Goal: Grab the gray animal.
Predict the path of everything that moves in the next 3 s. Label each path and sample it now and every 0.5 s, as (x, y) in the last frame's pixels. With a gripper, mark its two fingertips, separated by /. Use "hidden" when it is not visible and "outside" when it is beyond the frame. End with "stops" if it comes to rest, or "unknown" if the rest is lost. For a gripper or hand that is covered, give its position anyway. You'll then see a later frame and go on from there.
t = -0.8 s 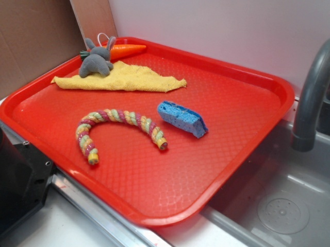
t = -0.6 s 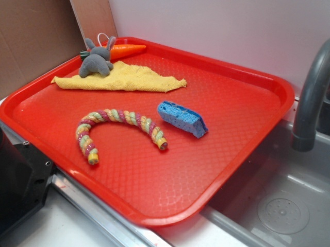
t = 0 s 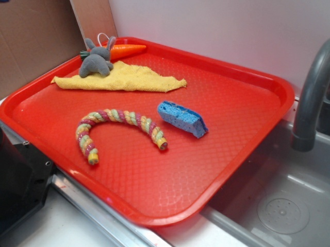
gray plush rabbit: (96, 61) (96, 61) (96, 60) (96, 59) (94, 59) (89, 51) (82, 24)
robot's right gripper: (13, 2)/outside (45, 19)/(82, 10) (64, 36)/(98, 31) (82, 57)/(114, 54) (97, 64)/(119, 63) (89, 54)/(111, 52) (88, 25)/(114, 23)

